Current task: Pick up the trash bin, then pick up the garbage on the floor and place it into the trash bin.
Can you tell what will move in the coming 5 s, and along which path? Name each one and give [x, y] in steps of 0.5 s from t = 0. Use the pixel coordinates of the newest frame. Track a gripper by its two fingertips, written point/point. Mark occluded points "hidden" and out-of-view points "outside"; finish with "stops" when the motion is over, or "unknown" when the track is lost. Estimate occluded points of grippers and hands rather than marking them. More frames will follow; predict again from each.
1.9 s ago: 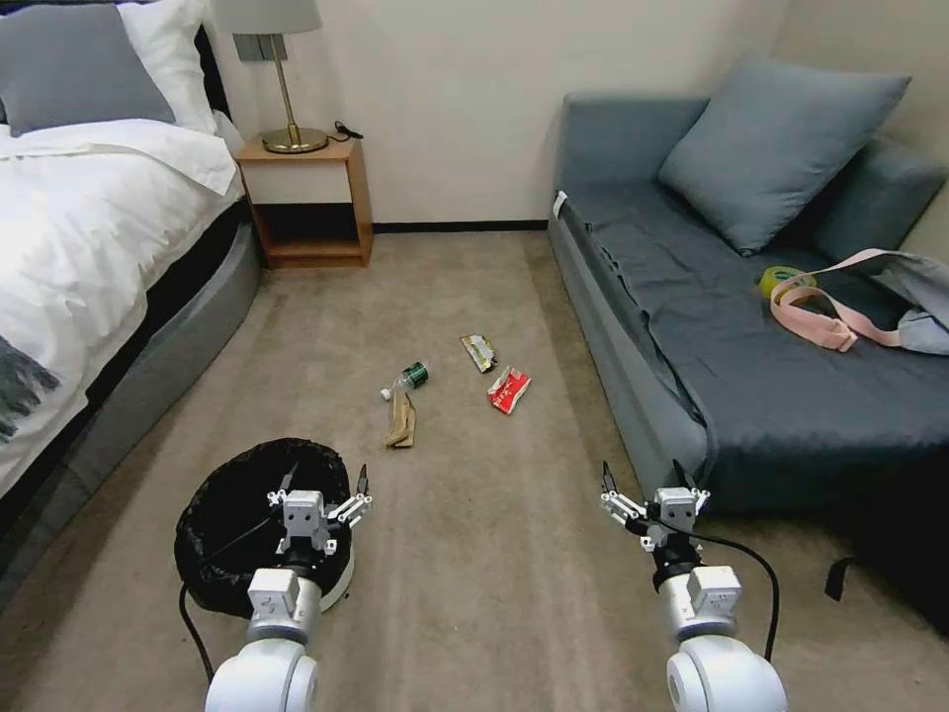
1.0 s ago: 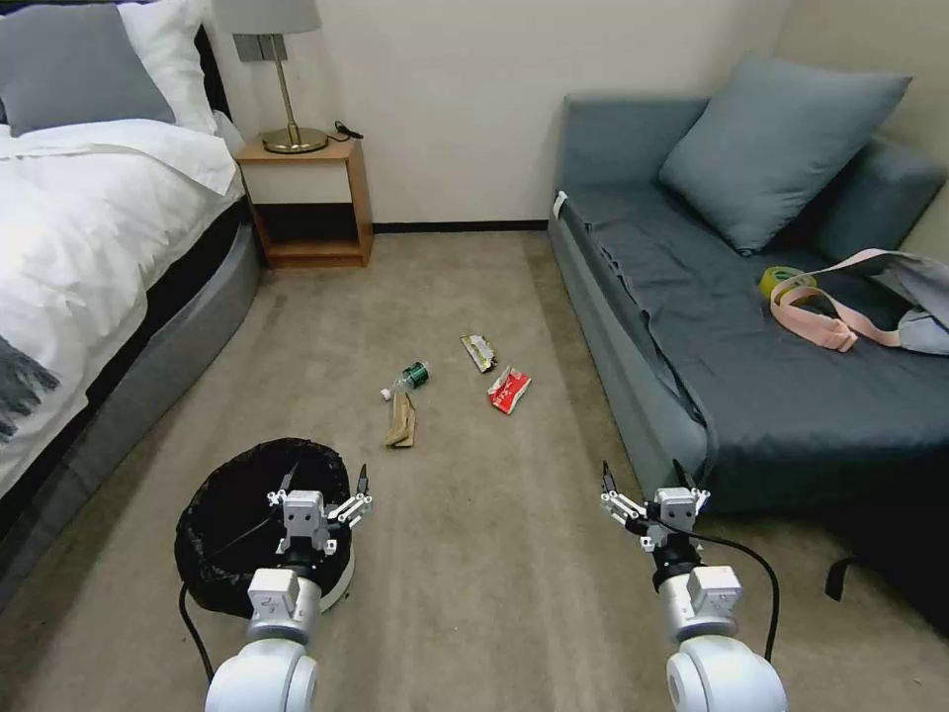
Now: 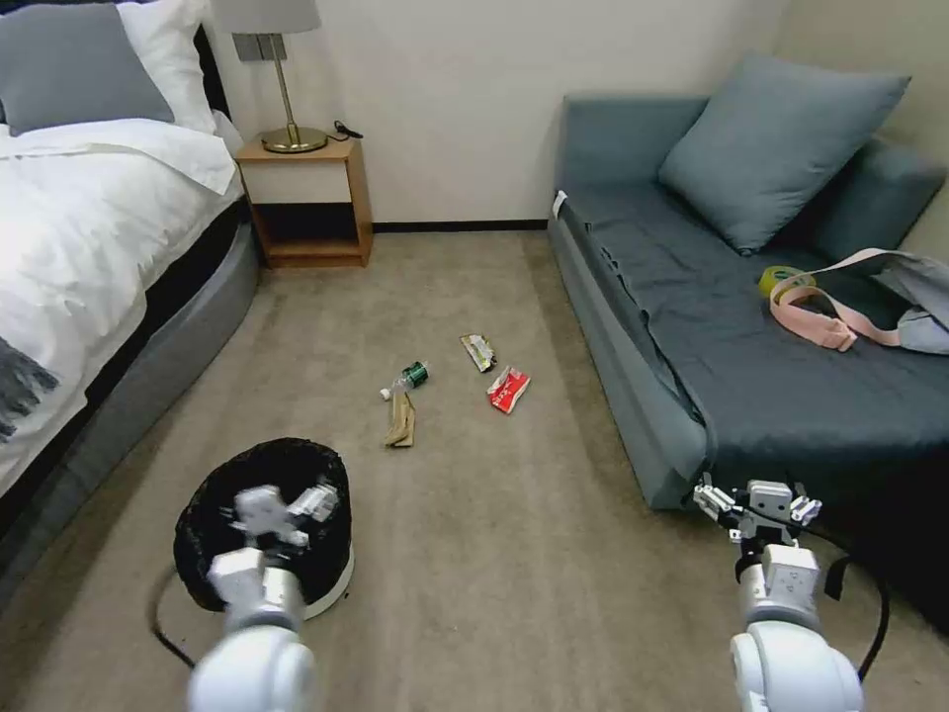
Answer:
trash bin with black liner: [265, 530] [265, 530] [265, 530] [265, 530] [266, 529] [267, 528] [266, 519] [260, 500] [254, 483] [251, 474] [248, 461]
robot's left gripper: [243, 485]/[313, 466] [143, 447]/[224, 421] [70, 464]/[158, 442] [133, 512]/[206, 498] [162, 522]/[223, 512] [181, 520]/[206, 516] [192, 518]/[197, 517] [198, 487]/[201, 486] [191, 458]/[194, 457] [187, 448]/[191, 447] [169, 442]/[173, 441]
robot's right gripper: [792, 475]/[711, 465] [790, 445]/[705, 439] [791, 455]/[707, 448] [782, 461]/[700, 453] [786, 467]/[705, 457] [788, 468]/[707, 457] [789, 464]/[706, 453] [781, 459]/[699, 452] [730, 445]/[653, 451] [710, 422]/[633, 433] [699, 421]/[624, 433]

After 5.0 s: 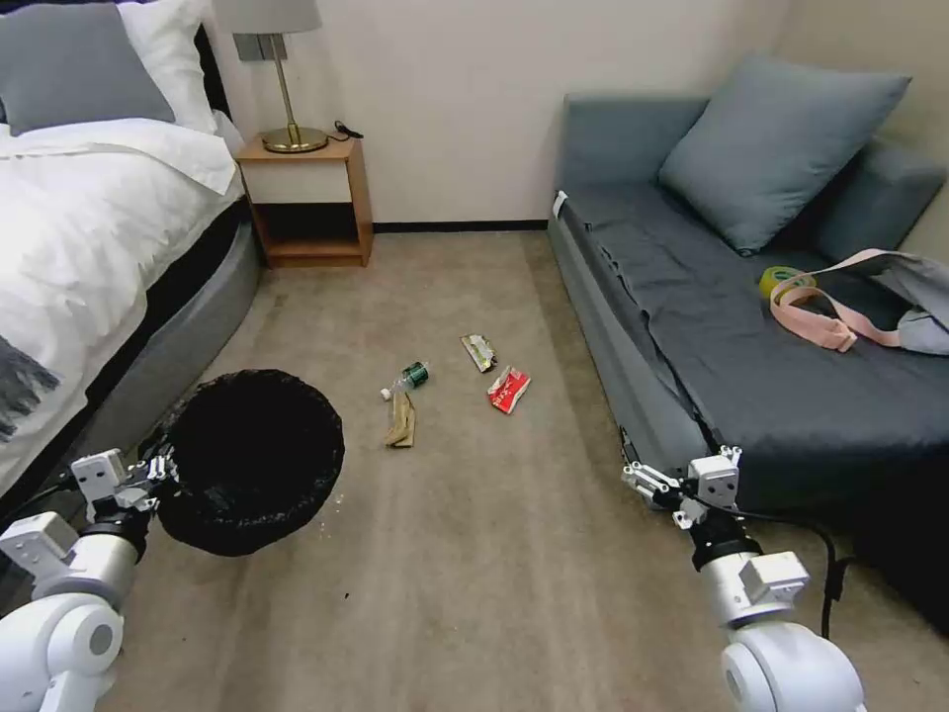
trash bin with black liner: [248, 461] [230, 460] [216, 457] [212, 456] [187, 456] [158, 454] [161, 456] [163, 456] [157, 453] [151, 450] [133, 454]
brown paper bag: [400, 420] [400, 420] [400, 423] [394, 455] [388, 494] [379, 544] [376, 562] stops
red and white wrapper: [509, 390] [509, 390] [509, 392] [510, 419] [512, 452] [515, 492] [516, 507] stops
plastic bottle with green label: [406, 380] [406, 380] [406, 381] [401, 408] [396, 439] [390, 478] [387, 492] stops
robot's left gripper: [169, 442]/[173, 441] [149, 441]/[153, 440] [131, 437]/[135, 436] [111, 438]/[115, 436] [100, 436]/[104, 435] [69, 439]/[73, 437] [81, 433]/[85, 432] [84, 423]/[87, 423] [75, 426]/[79, 426] [59, 427]/[63, 427] [38, 431]/[42, 431]
robot's right gripper: [699, 421]/[624, 433] [702, 418]/[626, 431] [697, 416]/[623, 430] [687, 417]/[614, 431] [688, 415]/[614, 430] [671, 418]/[600, 434] [644, 409]/[576, 429] [541, 397]/[490, 427] [431, 448]/[383, 477] [397, 530]/[346, 555] [377, 549]/[325, 574]

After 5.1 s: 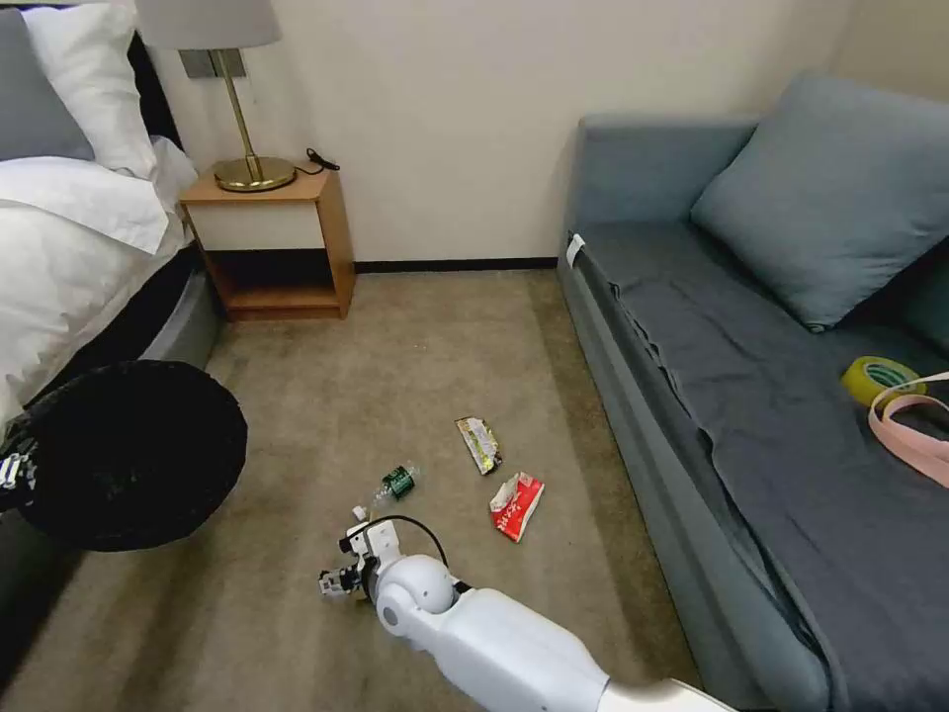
trash bin with black liner: [129, 455] [129, 458] [129, 467] [131, 471] [133, 474] [135, 478] [172, 471] [210, 467] [251, 474] [269, 475] [273, 473]
brown paper bag: [377, 561] [377, 561] [377, 561] [374, 558] [371, 556] [368, 553] [402, 465] [414, 389] [337, 363] [293, 383] [271, 432]
robot's left gripper: [36, 432]/[40, 432] [36, 436]/[40, 435] [38, 444]/[42, 444] [43, 451]/[46, 450] [44, 454]/[48, 454] [47, 454]/[51, 454] [93, 446]/[96, 445] [131, 442]/[134, 441] [189, 448]/[192, 448] [196, 448]/[199, 448] [202, 449]/[205, 449]
robot's right gripper: [376, 551]/[324, 576] [402, 554]/[356, 580] [404, 554]/[357, 579] [391, 571]/[355, 593] [381, 575]/[371, 581] [374, 573]/[373, 573] [402, 493]/[402, 493] [428, 404]/[428, 404] [353, 384]/[353, 384] [301, 445]/[300, 445] [281, 479]/[280, 480]

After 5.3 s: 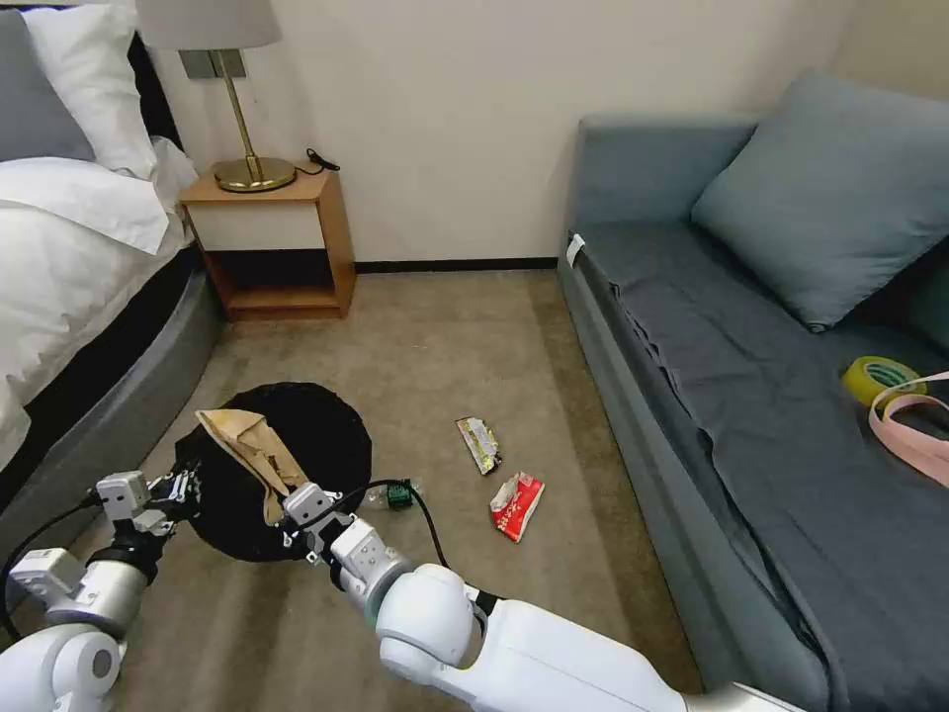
trash bin with black liner: [276, 472] [285, 470] [283, 472] [269, 472] [262, 471] [257, 469] [247, 467] [234, 462] [228, 460] stops
brown paper bag: [258, 461] [268, 472] [278, 482] [270, 487] [262, 487] [258, 485] [249, 482] [237, 478] stops
red and white wrapper: [516, 506] [516, 506] [516, 506] [516, 506] [516, 506] [516, 506] [516, 506] [516, 506] [517, 509] [518, 521] [520, 538]
plastic bottle with green label: [387, 495] [387, 495] [387, 495] [387, 495] [387, 495] [387, 495] [387, 495] [387, 495] [387, 499] [386, 511] [384, 526]
robot's left gripper: [201, 451]/[204, 450] [212, 450]/[215, 450] [213, 451]/[216, 451] [199, 453]/[201, 452] [186, 452]/[189, 452] [182, 448]/[185, 447] [173, 446]/[175, 446] [155, 441]/[158, 440] [149, 439]/[152, 438] stops
robot's right gripper: [281, 492]/[281, 493] [291, 497]/[286, 503] [315, 475]/[279, 508] [422, 368]/[364, 413] [588, 329]/[517, 361] [641, 370]/[563, 391] [637, 373]/[560, 395] stops

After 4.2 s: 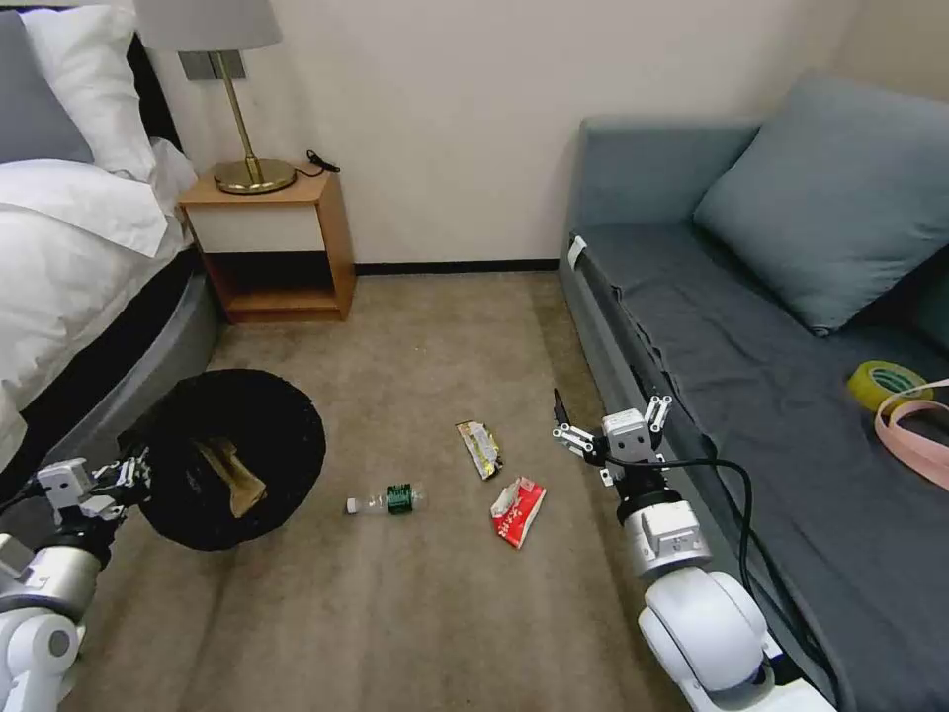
trash bin with black liner: [228, 460] [227, 460] [226, 461] [234, 455] [246, 432] [250, 430] [255, 446] [251, 461] stops
brown paper bag: [231, 476] [231, 477] [230, 477] [236, 472] [247, 449] [252, 447] [256, 461] [251, 475] stops
red and white wrapper: [517, 512] [519, 528] [520, 544] [522, 559] [522, 562] [522, 562] [522, 562] [522, 562] [522, 562] [521, 562] [513, 538]
plastic bottle with green label: [387, 501] [385, 517] [383, 532] [381, 547] stops
robot's left gripper: [148, 439]/[151, 438] [142, 441]/[145, 440] [144, 440]/[147, 440] [155, 440]/[158, 439] [176, 399]/[179, 399] [178, 411]/[181, 411] [185, 422]/[188, 422] [178, 439]/[181, 439] [171, 440]/[174, 440] stops
robot's right gripper: [635, 373]/[559, 395] [634, 373]/[558, 395] [623, 371]/[549, 394] [596, 365]/[528, 388] [542, 374]/[493, 398] [560, 438]/[515, 451] [543, 508]/[497, 495] [546, 544]/[499, 533] [545, 556]/[498, 549] [535, 555]/[505, 552] [523, 552]/[518, 551]

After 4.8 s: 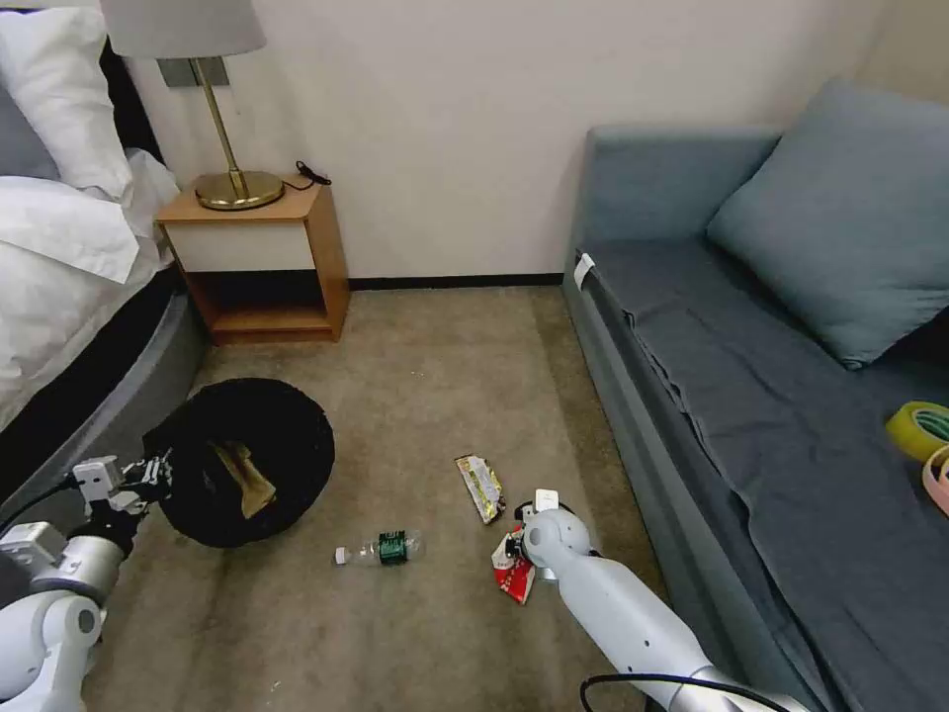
trash bin with black liner: [243, 463] [250, 466] [256, 470] [262, 473] [272, 472] [282, 470] [289, 469] [286, 470] [279, 470] [270, 470] [261, 470]
brown paper bag: [245, 478] [251, 481] [257, 485] [262, 488] [271, 486] [280, 485] [287, 484] [285, 485] [279, 485] [269, 486] [259, 487]
red and white wrapper: [520, 562] [503, 503] [485, 444] [467, 384] [405, 407] [342, 431] [289, 455] [271, 481] [257, 491] [247, 491] [236, 491]
robot's left gripper: [171, 440]/[173, 439] [165, 440]/[167, 440] [177, 441]/[179, 441] [190, 451]/[193, 450] [213, 449]/[216, 448] [219, 448]/[221, 448] [218, 446]/[220, 446] [225, 447]/[227, 446] [193, 446]/[195, 446] [190, 457]/[192, 456] [185, 452]/[187, 451]
robot's right gripper: [527, 555]/[511, 553] [526, 546]/[526, 546] [529, 492]/[529, 491] [462, 381]/[462, 381] [315, 393]/[314, 393] [276, 447]/[275, 447] [292, 463]/[292, 463] [316, 449]/[280, 473] [393, 357]/[331, 399] [567, 340]/[494, 377] [577, 382]/[502, 419]

